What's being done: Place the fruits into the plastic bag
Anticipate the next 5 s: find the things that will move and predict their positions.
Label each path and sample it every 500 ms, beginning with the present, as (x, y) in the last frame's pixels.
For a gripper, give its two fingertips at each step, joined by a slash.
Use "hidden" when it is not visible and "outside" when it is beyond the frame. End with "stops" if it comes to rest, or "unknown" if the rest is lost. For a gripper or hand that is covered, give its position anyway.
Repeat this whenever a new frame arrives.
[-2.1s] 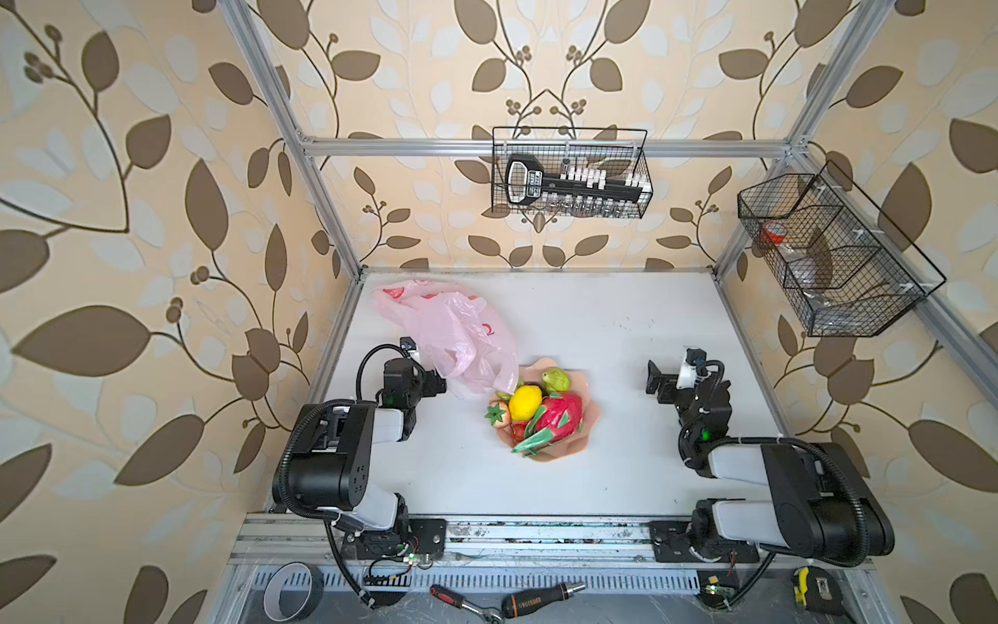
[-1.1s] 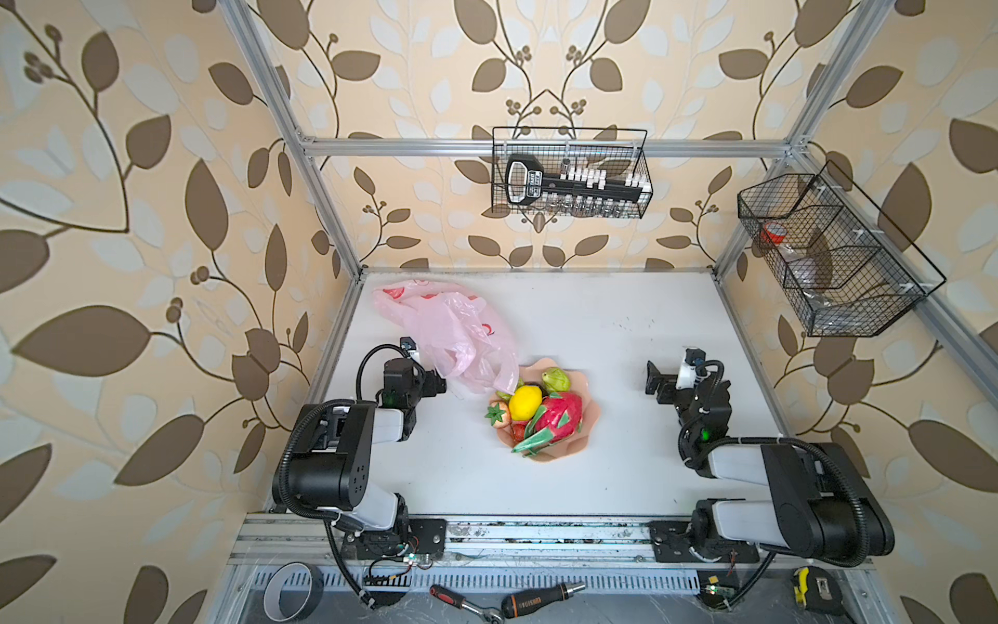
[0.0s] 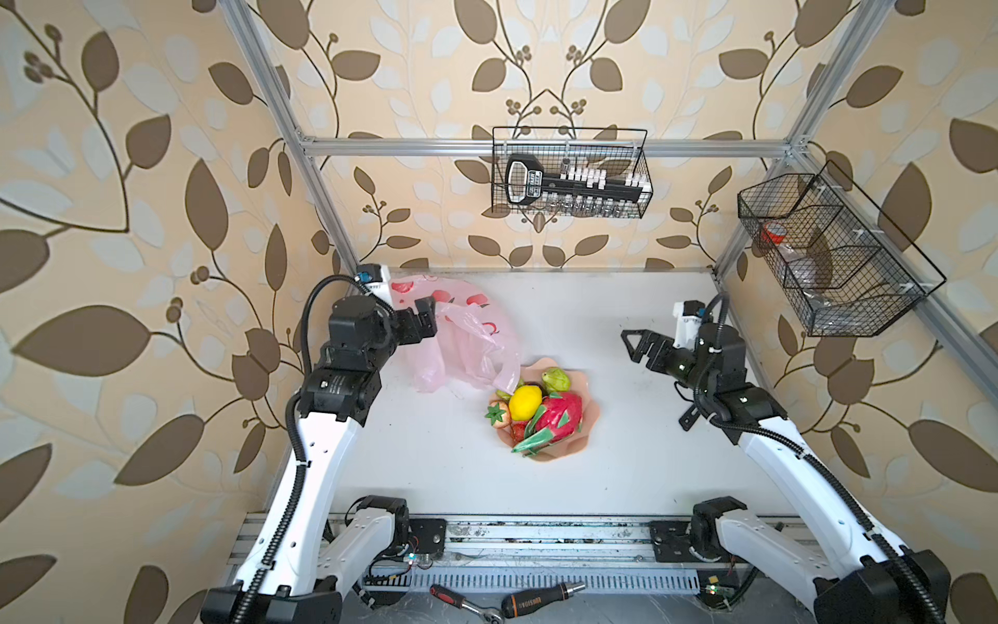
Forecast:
pink plastic bag: (448, 334) (443, 344) (440, 346) (443, 350) (455, 359) (448, 376) (440, 392) stops
left gripper: (435, 321)/(429, 300) (471, 360)/(477, 338) (451, 392)/(466, 374) (448, 373)/(461, 361) (451, 345)/(455, 343) (449, 353)/(454, 351) (448, 365)/(452, 363) (446, 370)/(450, 368) stops
right gripper: (633, 359)/(622, 332) (610, 411)/(594, 397) (599, 425)/(584, 414) (597, 432)/(582, 420) (596, 437)/(582, 424) (597, 420)/(593, 413) (602, 412)/(599, 407) (587, 418)/(582, 412) (593, 417)/(588, 410) (591, 409)/(586, 402) (589, 401)/(585, 395)

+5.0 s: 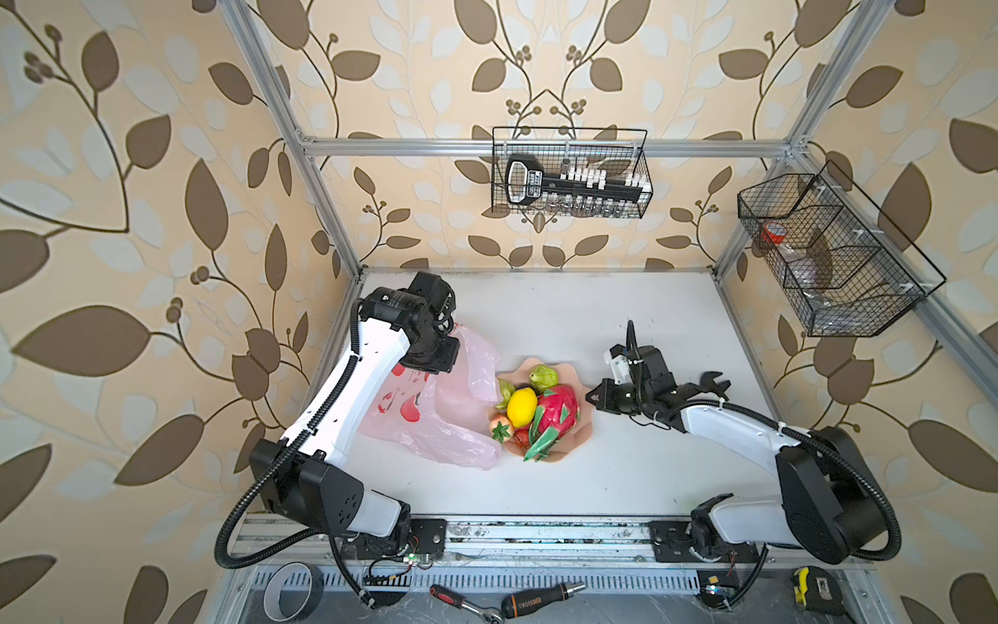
pink plastic bag: (435, 398) (444, 390) (453, 382) (455, 385) (452, 395) (448, 395) (444, 396) stops
peach-coloured scalloped bowl: (540, 409) (554, 405) (569, 401) (577, 399) stops
bumpy green fruit: (502, 393) (519, 384) (536, 375) (543, 372) (543, 373) (543, 373) (543, 373) (543, 373) (543, 372) (549, 351) (546, 371)
yellow lemon: (522, 407) (538, 399) (554, 392) (560, 388) (560, 388) (560, 388) (560, 388) (560, 388) (560, 388) (560, 388) hidden
red-yellow fruit with green leaf cap: (501, 427) (515, 418) (529, 408) stops
pink dragon fruit: (552, 418) (565, 414) (578, 410) stops
green pear: (543, 378) (561, 374) (580, 371) (588, 370) (588, 370) hidden hidden (588, 370) (588, 370) (588, 370) hidden
small red fruit: (522, 437) (535, 428) (548, 420) stops
left gripper: (444, 373)/(449, 371) (452, 366)/(456, 364) (459, 359)/(463, 357) (460, 360)/(464, 358) (456, 367)/(461, 365) (452, 367)/(457, 365) stops
right gripper: (589, 401)/(585, 395) (606, 405)/(600, 398) (623, 410)/(615, 401) (608, 406)/(597, 393) (571, 396)/(559, 378) (547, 395)/(538, 374) (538, 392)/(533, 368) (533, 389)/(529, 364) (538, 386)/(532, 364) (547, 364)/(542, 341) (546, 383)/(536, 363)

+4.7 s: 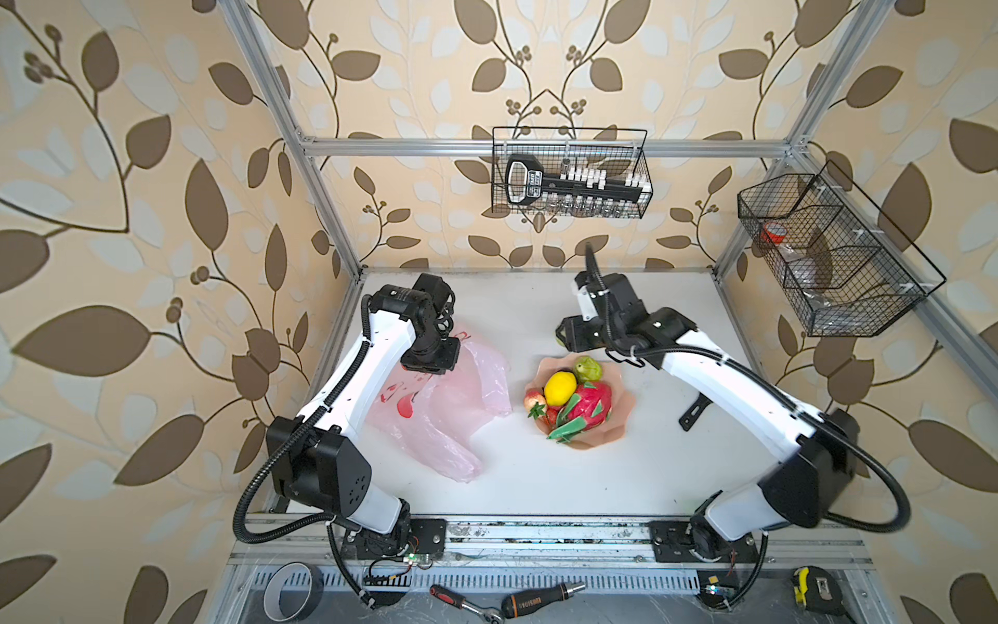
bumpy green fruit: (568, 334) (532, 396) (480, 404) (481, 409) (482, 413) hidden hidden hidden hidden hidden hidden
left gripper: (446, 368)/(451, 367) (448, 365)/(452, 363) (451, 367)/(455, 365) (456, 366)/(460, 364) (461, 365)/(464, 362) (469, 366)/(471, 363) (472, 369)/(474, 366) (469, 368)/(470, 365) (468, 367)/(469, 364) (466, 364)/(468, 361) (467, 359)/(468, 356)
right gripper: (566, 348)/(560, 326) (533, 407)/(521, 387) (480, 417)/(468, 399) (481, 422)/(469, 404) (482, 427)/(470, 408) (473, 419)/(465, 399) (465, 410)/(460, 391) (455, 405)/(451, 387) (454, 404)/(448, 385) (465, 405)/(456, 381) (481, 401)/(468, 384)

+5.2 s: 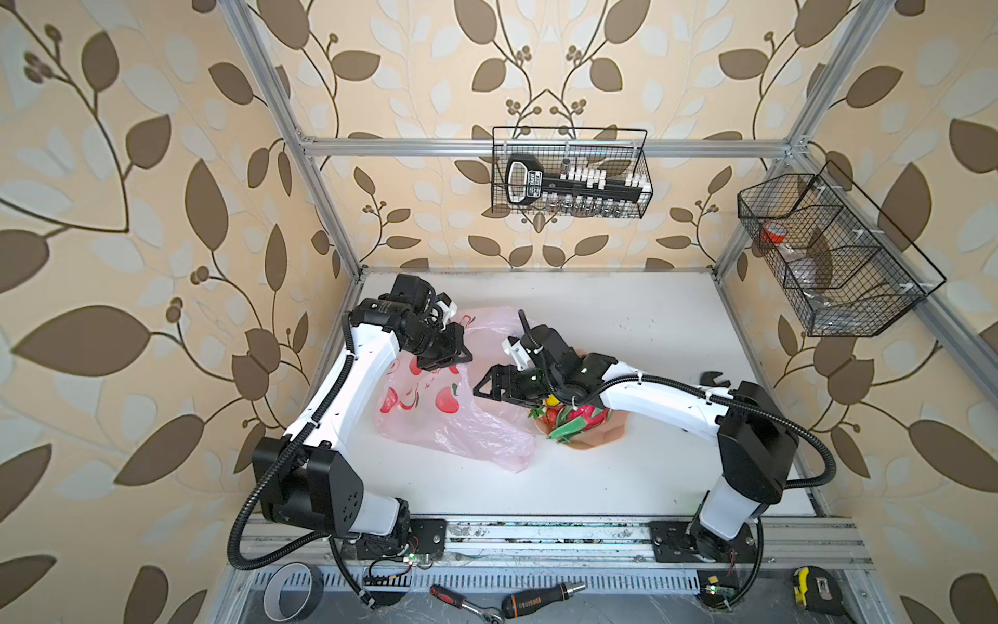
yellow lemon: (560, 388) hidden (560, 388) (560, 388) (560, 388) (560, 387) (558, 387) (561, 378) (569, 369) (575, 374) (550, 399)
right gripper: (487, 399)/(472, 388) (516, 410)/(502, 399) (541, 431)/(530, 412) (555, 418)/(547, 399) (555, 402)/(547, 382) (554, 398)/(546, 376) (550, 396)/(546, 373) (555, 392)/(550, 370) (566, 384)/(557, 364) (576, 387)/(563, 370) (562, 412)/(543, 393)

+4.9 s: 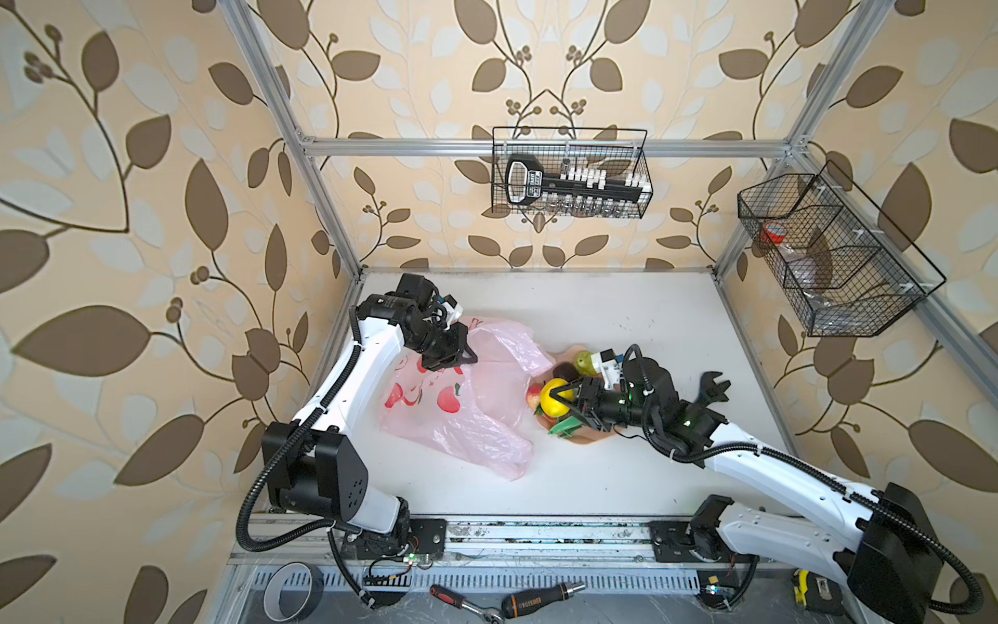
yellow lemon: (555, 398) (529, 405) (505, 393) (496, 389) (499, 396) (506, 389) (508, 387) (497, 393) (494, 393) hidden hidden
right gripper: (568, 410)/(549, 392) (540, 418)/(521, 397) (516, 406)/(499, 384) (506, 402)/(489, 380) (510, 407)/(493, 389) (510, 406)/(494, 388) (510, 413)/(494, 395) (497, 418)/(487, 399) (494, 415)/(484, 396) (475, 406)/(467, 386) (471, 403)/(465, 384)

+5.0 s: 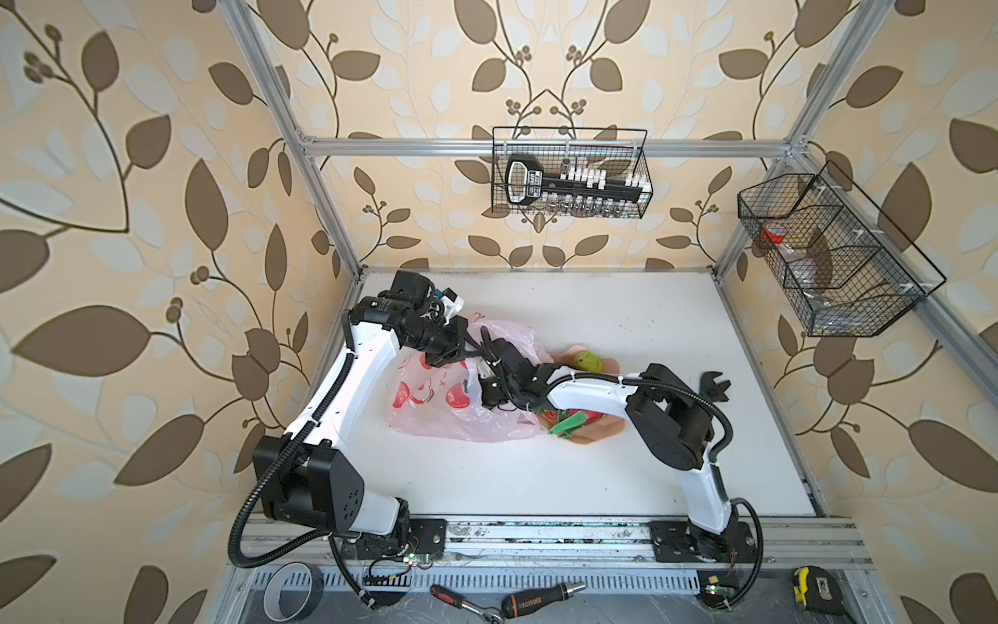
red-yellow fruit with green leaf cap: hidden hidden hidden hidden (538, 399) (538, 399) (538, 399) (539, 399) (544, 394) (556, 383) (560, 390)
right gripper: (471, 402)/(465, 384) (477, 402)/(466, 383) (490, 403)/(476, 386) (502, 408)/(488, 395) (537, 417)/(526, 402) (540, 417)/(532, 398) (534, 414)/(527, 391) (538, 412)/(531, 390) (542, 407)/(536, 386) (560, 398)/(550, 382) (569, 404)/(557, 388)

